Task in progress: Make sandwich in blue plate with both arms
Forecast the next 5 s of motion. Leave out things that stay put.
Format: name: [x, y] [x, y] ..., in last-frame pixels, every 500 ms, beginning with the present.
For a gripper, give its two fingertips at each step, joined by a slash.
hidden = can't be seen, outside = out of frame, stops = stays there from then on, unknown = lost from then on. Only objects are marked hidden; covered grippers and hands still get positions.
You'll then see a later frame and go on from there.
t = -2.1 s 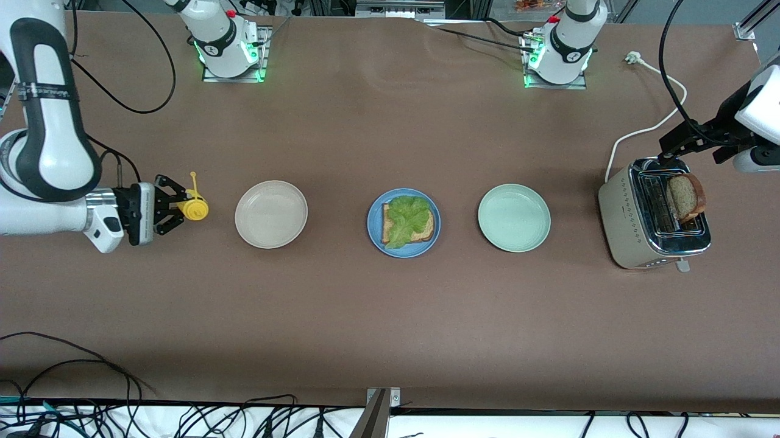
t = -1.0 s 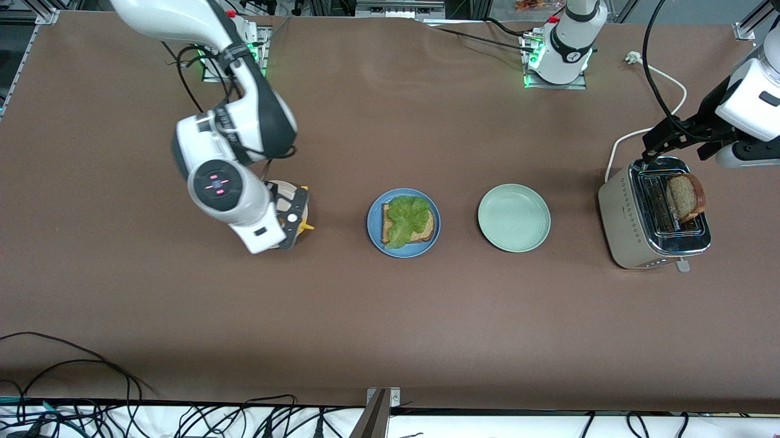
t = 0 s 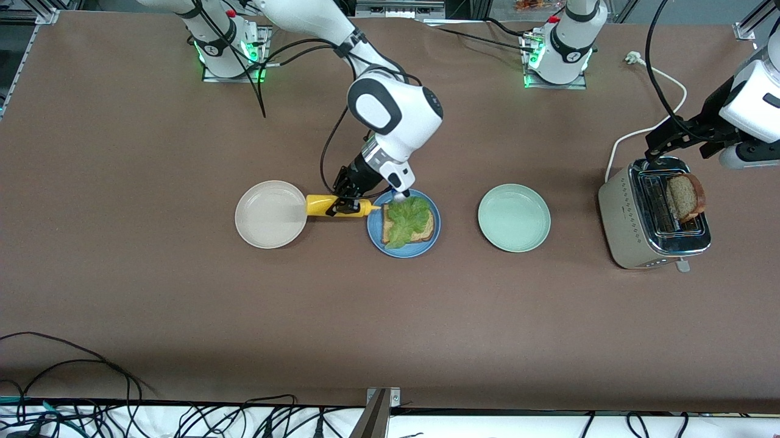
yellow mustard bottle: [338, 207] [339, 207] [340, 208] [341, 208] [308, 213] [285, 229] [255, 227] [221, 215] [211, 207] stops
robot's left gripper: [649, 157]/[700, 153] [649, 157]/[700, 153] [649, 157]/[700, 153] [646, 157]/[697, 153] [646, 156]/[697, 152] [655, 156]/[705, 151] [719, 152]/[769, 140] [712, 163]/[757, 149] [694, 172]/[737, 164] [683, 189]/[722, 185] [673, 191]/[709, 188]
robot's right gripper: [327, 215]/[326, 210] [338, 215]/[337, 210] [340, 216]/[338, 211] [333, 216]/[332, 211] [305, 220]/[307, 215] [269, 237]/[270, 230] [241, 232]/[241, 227] [224, 224]/[223, 219] [221, 210]/[219, 206] [220, 210]/[218, 206] [225, 215]/[221, 205]

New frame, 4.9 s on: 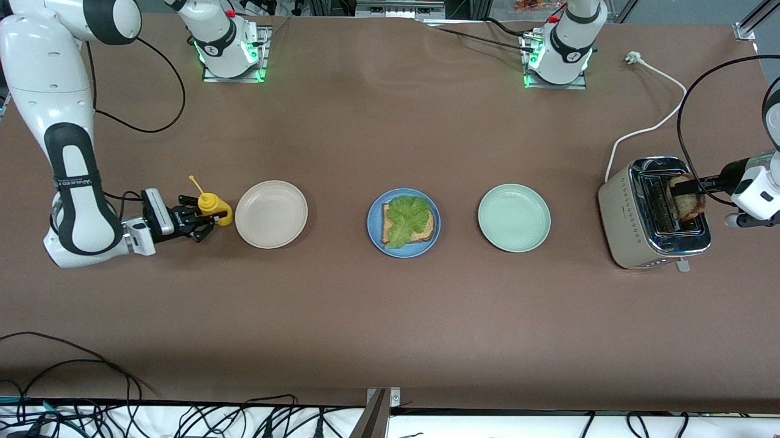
toasted bread slice: [685, 198] [685, 198] [685, 198] [691, 198] [698, 201] [647, 208] [580, 208] [503, 203] [452, 203] [432, 206] [412, 209]
robot's left gripper: [675, 191]/[711, 187] [674, 190]/[703, 190] [688, 189]/[693, 190] [700, 187]/[704, 187] [714, 182]/[718, 183] [678, 189]/[682, 190] [586, 188]/[589, 188] [517, 191]/[520, 191] [452, 187]/[454, 188] [404, 190]/[407, 190] [404, 195]/[406, 195]
robot's right gripper: [226, 212]/[223, 206] [218, 224]/[208, 200] [192, 233]/[184, 204] [158, 239]/[156, 205] [147, 246]/[152, 211] [140, 243]/[155, 211] [118, 225]/[150, 203] [115, 193]/[158, 191] [61, 147]/[109, 150] [50, 122]/[99, 125] [51, 127]/[100, 130]

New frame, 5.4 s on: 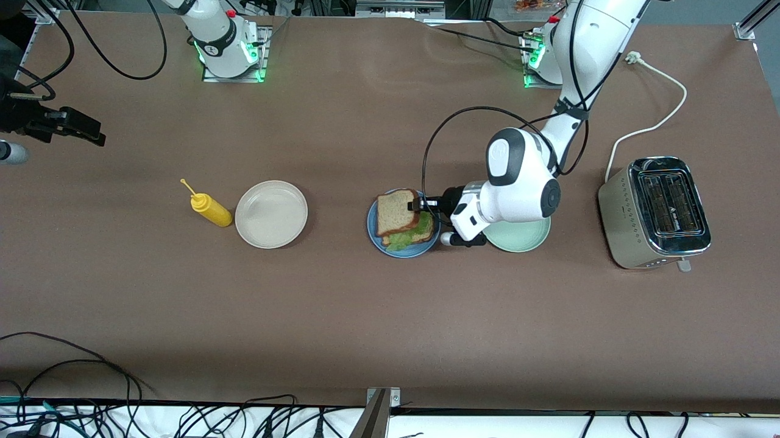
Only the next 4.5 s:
robot's left gripper: [408, 206]/[415, 206] [420, 218]/[436, 221] [436, 231]/[457, 232] [500, 239]/[525, 244] [561, 241]/[592, 248] [611, 212]/[654, 222] [651, 171]/[702, 179] [665, 146]/[719, 152] [666, 139]/[721, 143] [663, 138]/[718, 142]
robot's right gripper: [52, 138]/[101, 141] [50, 140]/[100, 143] [50, 149]/[100, 152] [52, 150]/[101, 155] [57, 151]/[108, 154] [52, 151]/[104, 154] [51, 150]/[103, 153] [55, 150]/[108, 152] stops

